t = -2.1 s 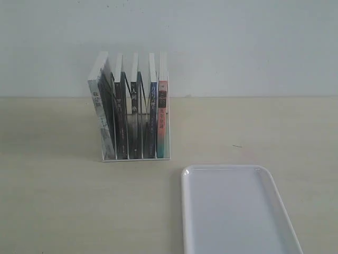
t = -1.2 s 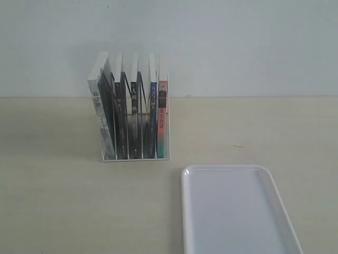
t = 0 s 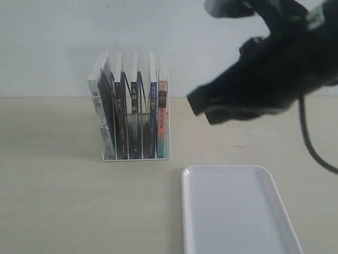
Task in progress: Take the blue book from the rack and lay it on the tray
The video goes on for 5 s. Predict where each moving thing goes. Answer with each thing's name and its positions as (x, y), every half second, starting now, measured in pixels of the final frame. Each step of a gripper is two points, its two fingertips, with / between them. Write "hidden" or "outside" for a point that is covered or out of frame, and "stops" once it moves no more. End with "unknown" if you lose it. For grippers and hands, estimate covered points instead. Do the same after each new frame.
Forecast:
black book with white characters: (135, 110) (135, 110) (135, 110) (135, 110) (135, 110) (137, 109) (137, 99) (134, 76) (133, 68) (132, 76) (132, 90)
robot's right gripper: (206, 117)/(207, 117) (124, 52)/(145, 51) (113, 57)/(130, 56) (120, 70)/(137, 68) (121, 81)/(137, 79) (127, 81)/(132, 81) (125, 65)/(131, 65) (122, 33)/(128, 32) (117, 18)/(125, 18) (118, 36)/(125, 36) (119, 55)/(126, 55)

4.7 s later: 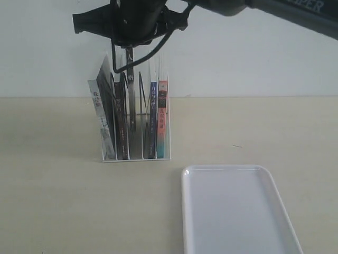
black book with white characters: (132, 80) (132, 98) (133, 107) (136, 109) stops
robot's right gripper: (118, 42)/(124, 42) (119, 61)/(126, 61) (115, 73)/(128, 72) (121, 44)/(145, 41) (154, 48)/(177, 46) (152, 68)/(172, 66) (151, 68)/(171, 66) (154, 71)/(169, 69) (156, 71)/(166, 70) (152, 75)/(172, 73) (157, 79)/(166, 78)

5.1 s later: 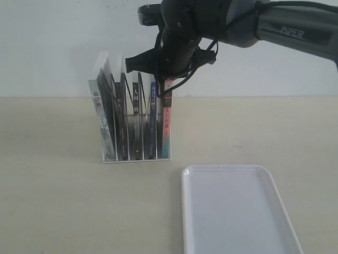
pink and teal book: (166, 110) (167, 91) (167, 96) (167, 105) (167, 112) stops
robot's right gripper: (157, 79)/(166, 78) (160, 52)/(170, 52) (164, 28)/(174, 28) (160, 67)/(170, 66) (147, 45)/(166, 43) (131, 61)/(150, 60) (136, 67)/(154, 65) (140, 66)/(152, 66) (137, 72)/(152, 71) (137, 71)/(152, 70) (138, 70)/(153, 68)

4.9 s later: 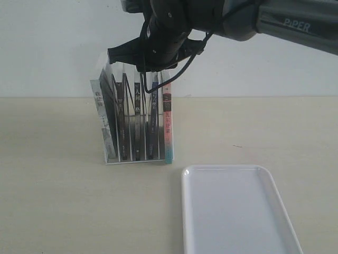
blue book: (154, 110) (154, 110) (154, 110) (153, 110) (153, 110) (151, 110) (151, 110) (151, 110) (152, 107) (152, 97) (150, 80)
robot's right gripper: (138, 70)/(153, 68) (141, 71)/(156, 69) (140, 78)/(156, 76) (140, 79)/(155, 78) (139, 79)/(155, 78) (136, 81)/(151, 79) (138, 85)/(153, 83) (137, 93)/(151, 91) (142, 92)/(148, 91) (141, 72)/(148, 71) (139, 48)/(145, 47)

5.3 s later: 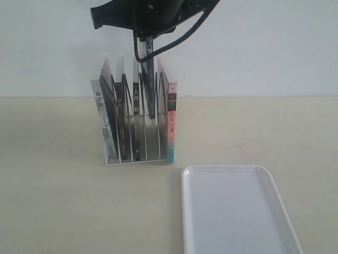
blue book: (149, 70) (148, 46) (194, 29) (229, 116) (229, 145) (221, 154) (217, 157) (222, 162) (227, 162) (229, 163) (227, 166)
white tray: (237, 218) (237, 218) (237, 218) (237, 218) (237, 218) (236, 218) (232, 218) (229, 218) (228, 218) (225, 218) (224, 218)
robot's right gripper: (136, 33)/(143, 32) outside outside (253, 96)/(256, 86) (230, 134)/(232, 126) (218, 151)/(219, 144) (226, 156)/(227, 149) (233, 162)/(234, 155) (243, 163)/(243, 155) (252, 165)/(252, 157) (252, 177)/(252, 149)

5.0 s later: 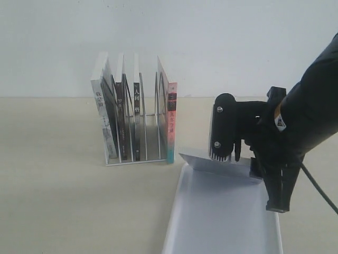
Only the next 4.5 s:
blue book: (227, 166) (230, 164) (224, 220) stops
robot's right gripper: (252, 177)/(252, 149) (256, 161)/(258, 127) (262, 142)/(268, 106) (264, 88)/(265, 87) (253, 86)/(255, 86) (256, 83)/(257, 82) outside outside outside outside

